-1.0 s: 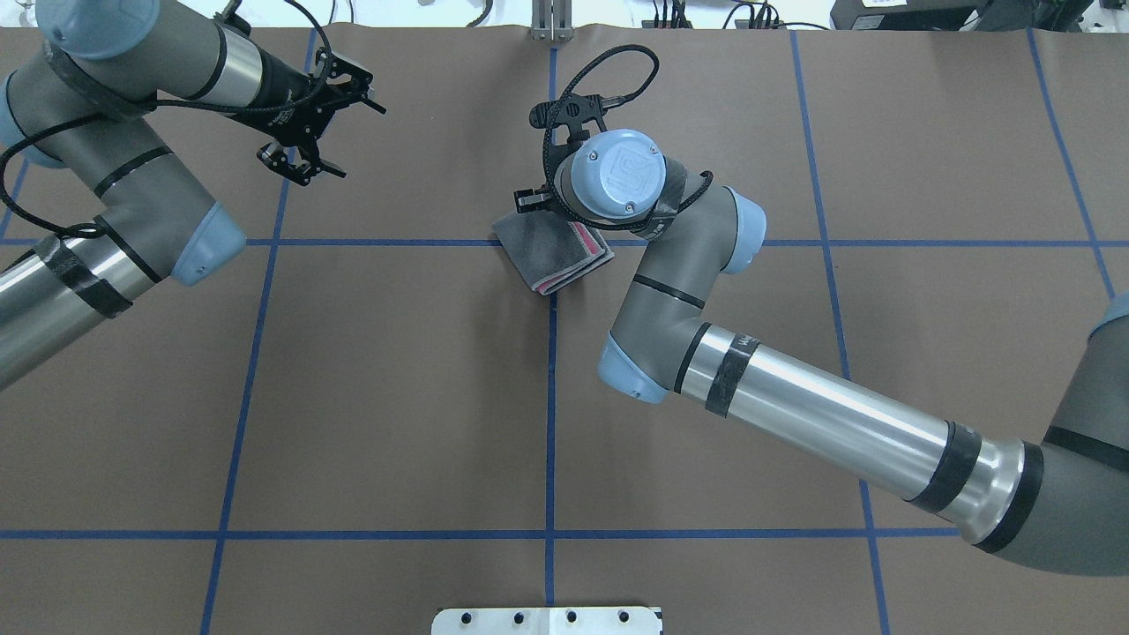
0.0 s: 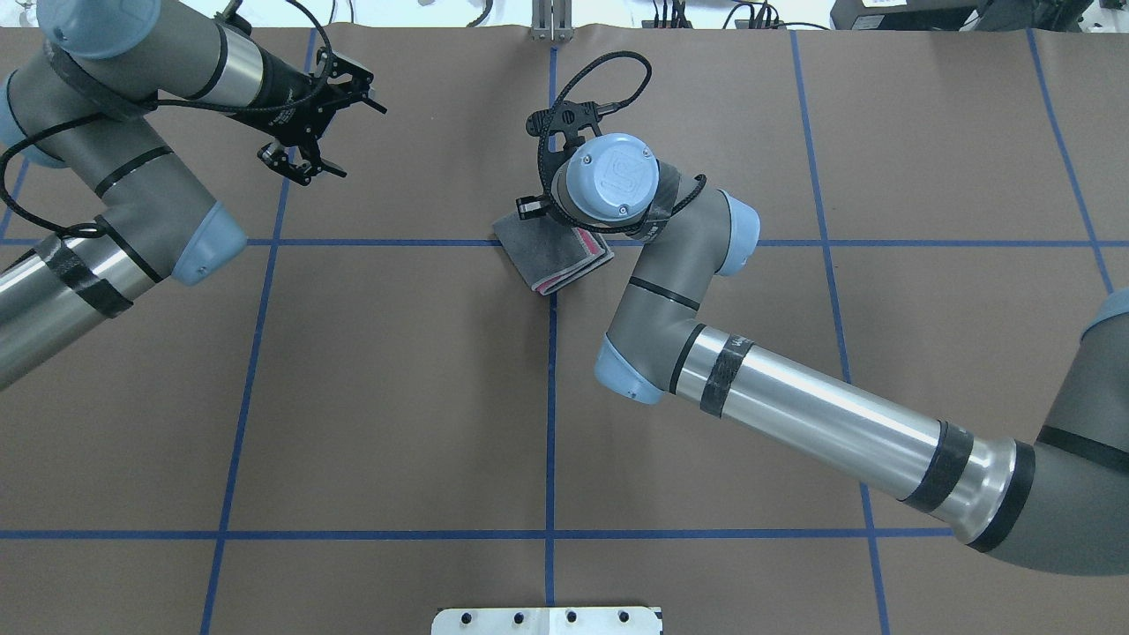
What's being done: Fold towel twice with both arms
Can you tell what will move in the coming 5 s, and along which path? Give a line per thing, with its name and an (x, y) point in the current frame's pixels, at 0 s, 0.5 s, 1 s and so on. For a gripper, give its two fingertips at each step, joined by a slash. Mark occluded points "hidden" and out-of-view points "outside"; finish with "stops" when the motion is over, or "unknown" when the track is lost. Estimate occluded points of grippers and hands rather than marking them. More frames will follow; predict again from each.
folded grey towel with pink trim: (554, 242) (554, 242) (564, 228) (583, 214) (602, 207) stops
robot's left gripper: (344, 171)/(381, 114) (345, 173)/(382, 116) (347, 173)/(384, 116) (348, 173)/(385, 115) (349, 172)/(386, 114) (347, 171)/(384, 113) (334, 178)/(371, 120) (278, 180)/(324, 134) (88, 186)/(146, 174) outside outside
robot's right gripper: (549, 207)/(565, 204) (562, 203)/(563, 203) (581, 185)/(581, 185) (606, 174)/(606, 174) (635, 170)/(635, 169) (666, 179)/(710, 168) (722, 190)/(779, 181) (859, 183)/(919, 185) (1005, 182)/(1067, 191) (1123, 191)/outside outside

